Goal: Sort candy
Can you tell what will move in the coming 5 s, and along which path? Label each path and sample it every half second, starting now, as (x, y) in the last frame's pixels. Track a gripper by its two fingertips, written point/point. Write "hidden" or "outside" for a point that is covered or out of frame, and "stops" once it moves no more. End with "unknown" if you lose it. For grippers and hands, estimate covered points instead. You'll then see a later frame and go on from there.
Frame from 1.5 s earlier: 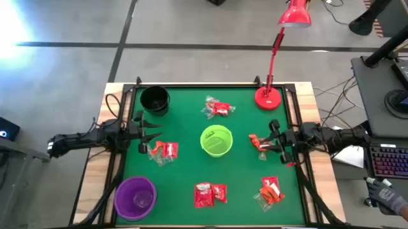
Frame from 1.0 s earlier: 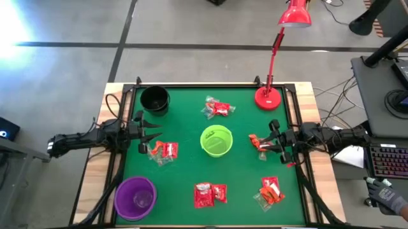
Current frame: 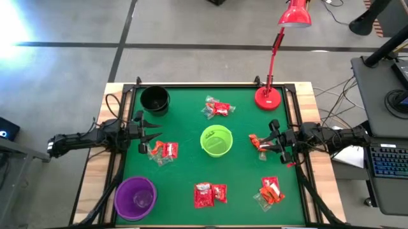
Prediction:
robot's right gripper: (259, 149)/(257, 145) (259, 149)/(257, 145) (259, 149)/(257, 145) (256, 142)/(256, 138) (257, 141)/(256, 138) (257, 141)/(256, 138) (256, 140)/(256, 137) (256, 133)/(256, 130) stops

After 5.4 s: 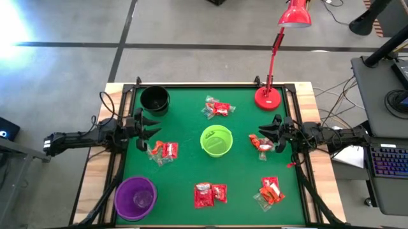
robot's left gripper: (161, 122)/(161, 128) (158, 114)/(158, 118) (158, 105)/(159, 110) (162, 104)/(165, 109) (162, 102)/(164, 107) (158, 101)/(160, 107) (148, 100)/(150, 105) (148, 103)/(151, 108) stops
robot's right gripper: (256, 132)/(256, 130) (256, 132)/(256, 129) (257, 128)/(257, 125) (257, 125)/(258, 122) (260, 122)/(261, 117) (261, 113)/(263, 106) (258, 107)/(261, 99) (258, 118)/(262, 110) (257, 125)/(262, 119) (258, 131)/(264, 127) (256, 137)/(262, 132)

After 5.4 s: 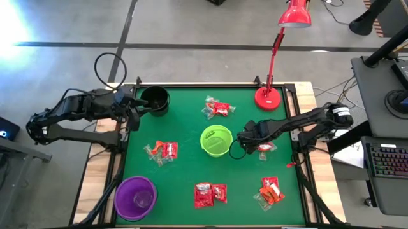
orange wrapped candy: hidden hidden hidden hidden hidden (243, 133) (229, 135) (220, 139) (216, 143) stops
robot's left gripper: (149, 103)/(152, 108) (149, 103)/(152, 108) (149, 103)/(152, 108) (149, 103)/(152, 108) (149, 103)/(152, 108) (149, 103)/(152, 108) (149, 103)/(152, 108) (149, 103)/(152, 108) (150, 103)/(153, 109) (158, 116)/(161, 122) (160, 129)/(163, 135)
robot's right gripper: (254, 140)/(259, 135) (252, 143)/(257, 138) (254, 144)/(259, 139) (256, 142)/(257, 141) (254, 140)/(255, 140) (242, 134)/(242, 133) (230, 136)/(230, 135) (221, 139)/(222, 137) (221, 138)/(223, 135) (226, 131)/(227, 127) (229, 127)/(230, 123)

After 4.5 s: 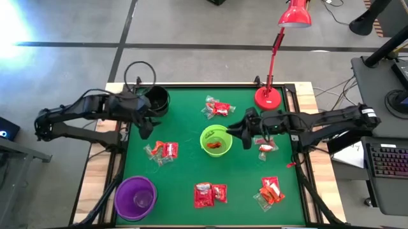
clear wrapped candy: (165, 160) hidden hidden hidden (165, 160) (165, 160) (166, 160) (168, 161) (167, 162) (161, 172) (151, 188)
robot's left gripper: (158, 116)/(161, 122) (160, 129)/(163, 135) (165, 147)/(167, 154) (165, 154)/(167, 160) (163, 157)/(166, 163) (164, 158)/(167, 164) (164, 159)/(166, 163) (170, 162)/(170, 162) (167, 165)/(167, 165) (158, 169)/(158, 169) (138, 190)/(138, 190)
robot's right gripper: (226, 131)/(227, 127) (229, 127)/(230, 123) (231, 123)/(233, 119) (235, 123)/(237, 119) stops

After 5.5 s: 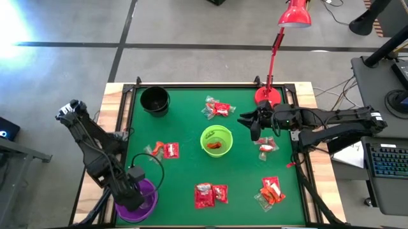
robot's left gripper: (131, 196)/(132, 197) (140, 186)/(142, 190) (145, 153)/(148, 156) (148, 130)/(150, 133) (139, 109)/(142, 112) (136, 107)/(139, 110) stops
robot's right gripper: (237, 120)/(239, 116) (236, 118)/(238, 113) (233, 106)/(236, 103) (226, 104)/(228, 100) (220, 96)/(223, 93) (220, 101)/(222, 98) (224, 104)/(225, 101) (223, 109)/(224, 106) (222, 104)/(223, 101) (222, 107)/(223, 104) (222, 111)/(223, 108)

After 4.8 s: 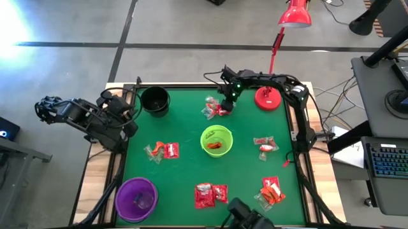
red candy packet: (222, 109) (221, 108) (221, 107) (220, 104) (217, 100) (214, 97) (211, 93) (204, 94) (199, 96) stops
robot's left gripper: (135, 107)/(138, 109) (135, 106)/(137, 109) (135, 106)/(137, 109) (134, 106)/(136, 109) (134, 106)/(136, 109) (133, 103)/(137, 105) (143, 108)/(147, 111) (165, 117)/(168, 119) (175, 107)/(178, 108) (188, 102)/(190, 103) (190, 97)/(192, 98)
robot's right gripper: (222, 109)/(224, 106) (222, 111)/(223, 110) (221, 109)/(221, 109) (220, 102)/(220, 102) (219, 99)/(219, 99) (216, 96)/(216, 96) (211, 90)/(211, 90) (204, 91)/(204, 91) (199, 93)/(199, 93) stops

